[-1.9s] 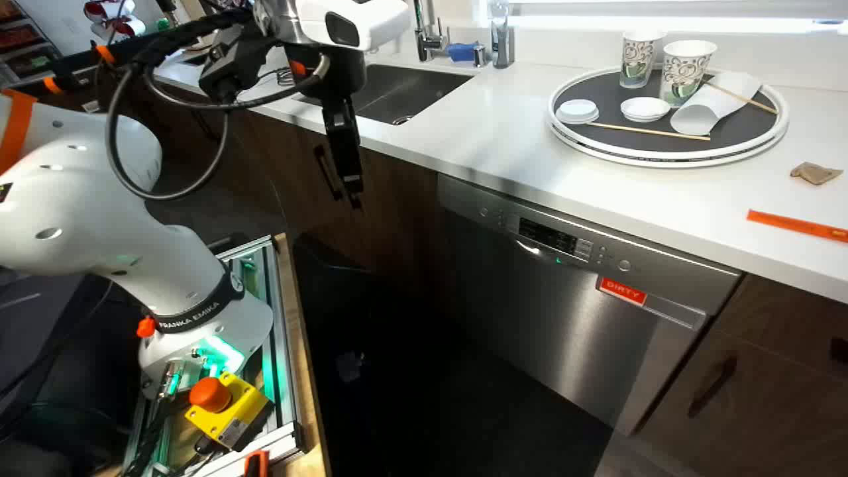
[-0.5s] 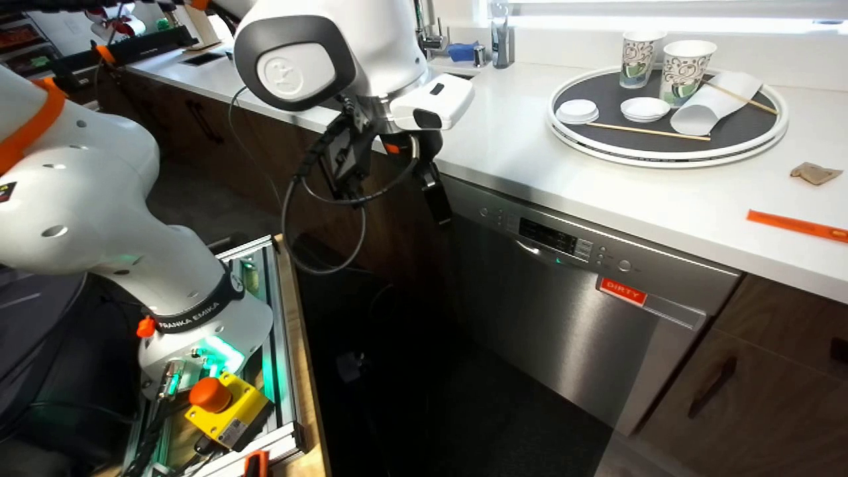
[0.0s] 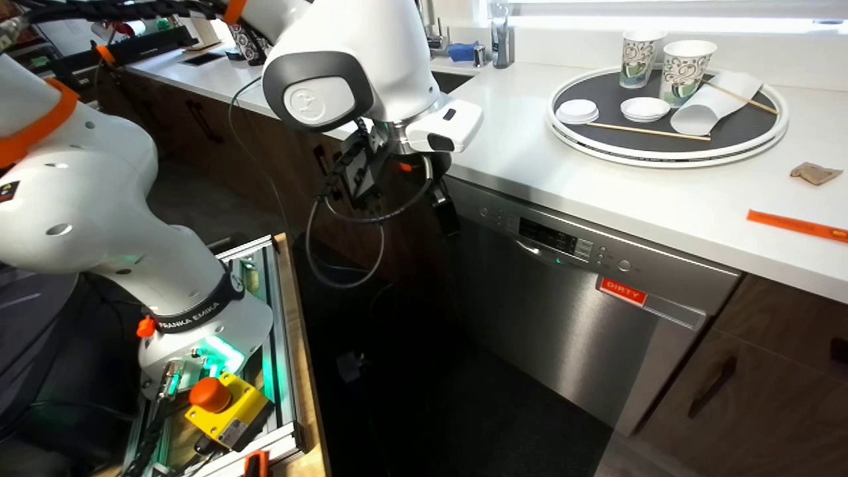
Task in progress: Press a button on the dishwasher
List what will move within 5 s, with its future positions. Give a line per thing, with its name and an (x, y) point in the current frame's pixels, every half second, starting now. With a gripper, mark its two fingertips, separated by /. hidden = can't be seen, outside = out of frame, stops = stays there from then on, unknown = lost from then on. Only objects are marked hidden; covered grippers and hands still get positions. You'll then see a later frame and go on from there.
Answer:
gripper: (453, 238)/(436, 205) (463, 237)/(445, 204) (482, 250)/(463, 219) (484, 236)/(456, 213) (486, 233)/(457, 211) (490, 224)/(458, 206) (494, 234)/(463, 214) (502, 251)/(471, 230) (505, 252)/(486, 239) (506, 236)/(504, 236) (510, 233)/(509, 233)

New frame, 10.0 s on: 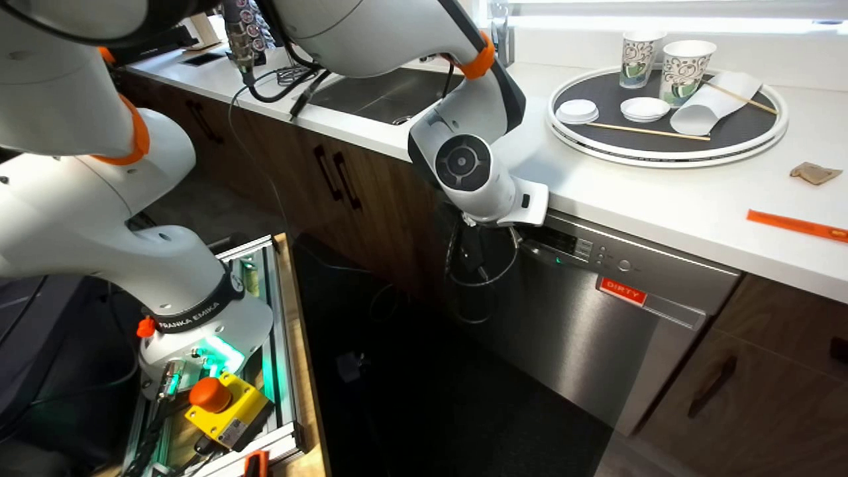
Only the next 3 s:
gripper: (509, 228)/(509, 228) (509, 228)/(509, 228) (511, 228)/(511, 228) (506, 227)/(506, 227) (491, 239)/(490, 239) (492, 249)/(481, 241) (495, 256)/(465, 237)

